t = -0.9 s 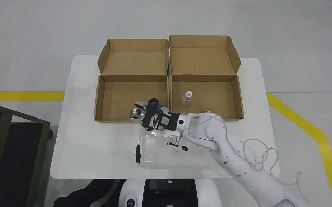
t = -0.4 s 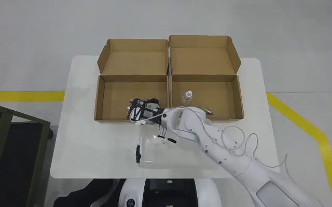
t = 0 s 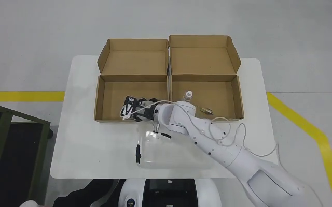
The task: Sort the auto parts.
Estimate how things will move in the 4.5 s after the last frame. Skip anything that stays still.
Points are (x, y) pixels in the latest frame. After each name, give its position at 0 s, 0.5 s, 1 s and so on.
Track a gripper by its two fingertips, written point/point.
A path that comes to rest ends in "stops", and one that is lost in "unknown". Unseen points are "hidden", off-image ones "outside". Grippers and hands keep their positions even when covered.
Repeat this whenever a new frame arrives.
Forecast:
robot's right gripper: (126, 112)/(129, 102) (126, 110)/(129, 101) (126, 110)/(130, 99) (122, 103)/(127, 90) (132, 92)/(144, 72) (166, 98)/(191, 69) (204, 111)/(234, 88) (232, 114)/(270, 96) (236, 115)/(275, 97) (236, 115)/(275, 97)

